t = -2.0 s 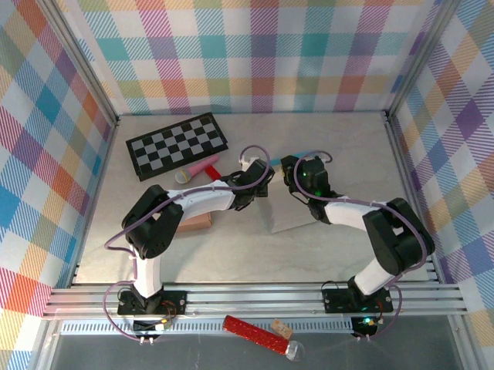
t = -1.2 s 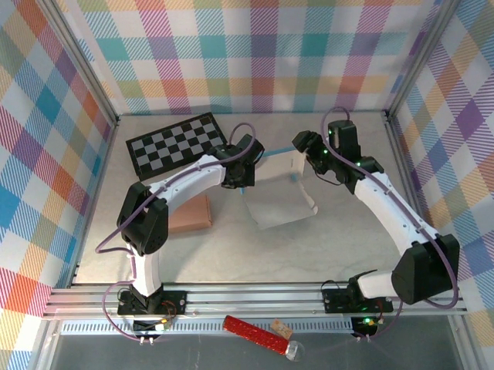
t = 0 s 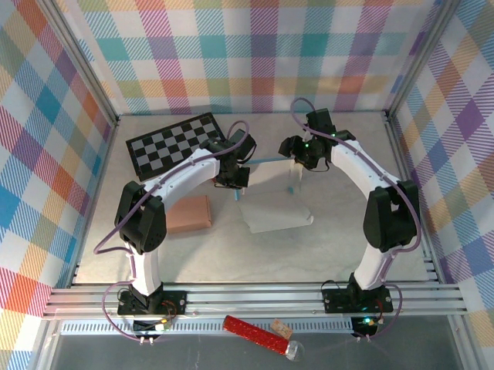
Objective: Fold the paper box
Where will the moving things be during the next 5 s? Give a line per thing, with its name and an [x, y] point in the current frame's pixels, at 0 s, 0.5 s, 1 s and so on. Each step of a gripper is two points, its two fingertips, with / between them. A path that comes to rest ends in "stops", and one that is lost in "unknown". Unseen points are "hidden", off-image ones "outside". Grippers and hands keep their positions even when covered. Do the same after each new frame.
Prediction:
blue and white paper box: [272, 195] [272, 193] [270, 168] [272, 159] [274, 156] [272, 159] [272, 161] stops
robot's left gripper: [236, 186]/[236, 186] [235, 183]/[235, 183] [232, 169]/[232, 169] [241, 161]/[241, 161] [243, 162]/[243, 162] [242, 162]/[242, 162] [241, 164]/[241, 164] stops
robot's right gripper: [282, 153]/[295, 161] [280, 152]/[292, 160] [317, 118]/[325, 124] [312, 125]/[315, 130] [309, 127]/[311, 131] [302, 133]/[304, 135] [297, 136]/[300, 137] [296, 138]/[301, 138] [298, 138]/[302, 138] [294, 141]/[299, 140] [292, 146]/[298, 144]

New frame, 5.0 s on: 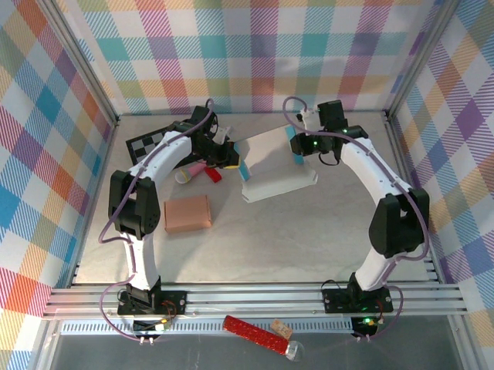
blue and white paper box: [274, 163] [276, 161] [279, 160] [279, 160] [282, 160] [280, 173] [278, 186] [279, 183] [279, 182] [278, 183] [272, 188]
robot's left gripper: [240, 166]/[240, 166] [241, 167]/[242, 167] [242, 168]/[243, 167] [242, 168]/[242, 168] [244, 166]/[244, 166] [245, 166]/[245, 166] [245, 177]/[246, 177] [249, 184]/[251, 183] [250, 182]/[252, 182] [251, 183]/[252, 183] [247, 185]/[247, 185]
robot's right gripper: [292, 146]/[298, 144] [298, 144]/[298, 144] [296, 143]/[298, 143] [295, 142]/[299, 141] [301, 141]/[302, 141] [301, 143]/[302, 142] [305, 165]/[306, 164] [304, 176]/[305, 176] stops

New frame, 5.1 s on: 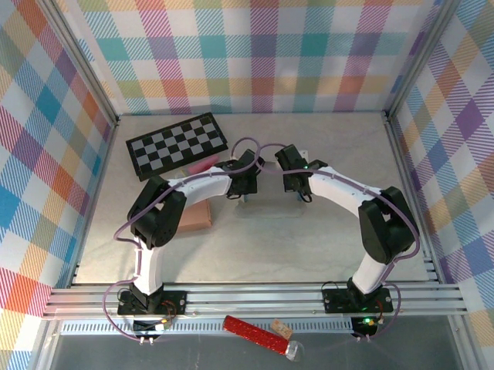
robot's right gripper: [299, 180]/[300, 180] [298, 181]/[299, 181] [298, 181]/[299, 181] [298, 183]/[299, 183] [298, 183]/[298, 183] [297, 183]/[297, 183] [295, 183]/[295, 183] [296, 186]/[297, 186] stops

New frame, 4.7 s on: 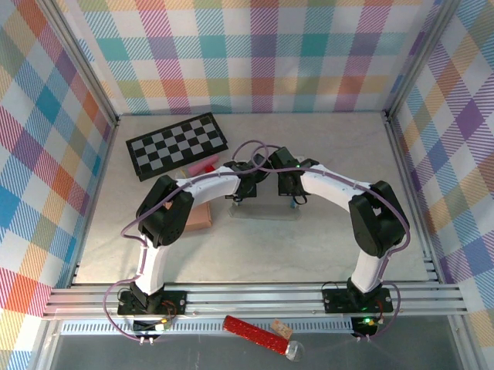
blue and white paper box: [266, 193] [267, 194] [268, 195] [272, 192] [294, 184] [297, 186] [294, 191] [290, 196] [290, 196] [289, 196] [284, 193]
robot's left gripper: [237, 190]/[237, 190] [234, 187]/[245, 187] [236, 186]/[245, 186] [231, 178]/[243, 177] [219, 178]/[229, 175] [248, 204]/[255, 201] [256, 205]/[263, 202] [259, 200]/[266, 197] [262, 198]/[268, 196] [262, 199]/[268, 196] [245, 189]/[254, 186]
robot's right gripper: [295, 187]/[295, 187] [296, 191]/[297, 191] [296, 191]/[297, 191] [299, 191]/[299, 191] [321, 196]/[322, 197] [309, 219]/[309, 219] [295, 217]/[299, 227] [298, 166]/[312, 180] [268, 168]/[283, 172] [267, 174]/[272, 175] [276, 166]/[277, 166]

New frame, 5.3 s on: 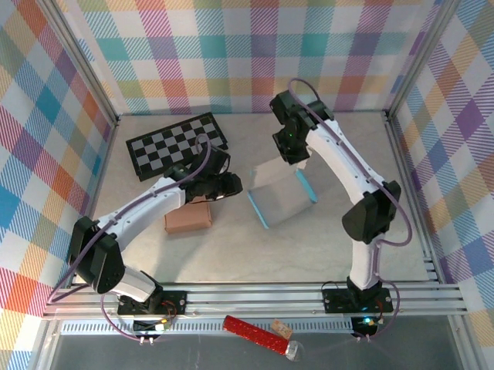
blue and white paper box: [281, 191] [279, 192] [277, 192] [275, 193] [275, 192] [275, 191] [275, 190] [274, 188] [273, 182] [272, 174] [270, 174]
robot's left gripper: [230, 191]/[238, 188] [219, 200]/[229, 197] [220, 198]/[231, 197] [232, 177]/[243, 177] [232, 175]/[243, 177] [238, 174]/[245, 175] [243, 173]/[245, 174] [244, 174]/[244, 174] [243, 168]/[244, 168] [244, 155]/[245, 155] [244, 161]/[244, 161]
robot's right gripper: [286, 156]/[286, 156] [284, 161]/[284, 162] [284, 149]/[289, 161] [308, 156]/[329, 158] [303, 175]/[318, 172] [304, 172]/[309, 171] [305, 169]/[306, 169] [305, 169]/[305, 169] [302, 165]/[302, 165] [298, 151]/[298, 151] [297, 160]/[298, 160]

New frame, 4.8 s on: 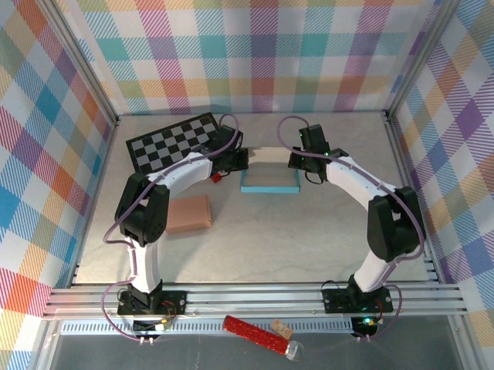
blue and white paper box: [270, 171] [271, 179] [274, 180] [275, 182] [275, 187] [278, 189] [277, 189] [278, 190] [277, 190] [276, 189] [274, 183]
robot's left gripper: [244, 162]/[244, 162] [245, 167]/[246, 167] [248, 173]/[248, 173] [247, 176]/[247, 176] [247, 177]/[247, 177] [248, 180]/[248, 180] [246, 182]/[250, 183] [237, 189]/[248, 189] [235, 180]/[246, 174] [245, 195]/[253, 189] [246, 198]/[251, 194]
robot's right gripper: [297, 158]/[297, 158] [299, 164]/[299, 164] [298, 170]/[304, 172] [297, 179]/[313, 191] [292, 161]/[299, 178] [285, 167]/[287, 178] [285, 175]/[285, 177] [286, 180]/[286, 181] [286, 184]/[286, 185] [286, 190]/[286, 191] [285, 191]/[287, 198]

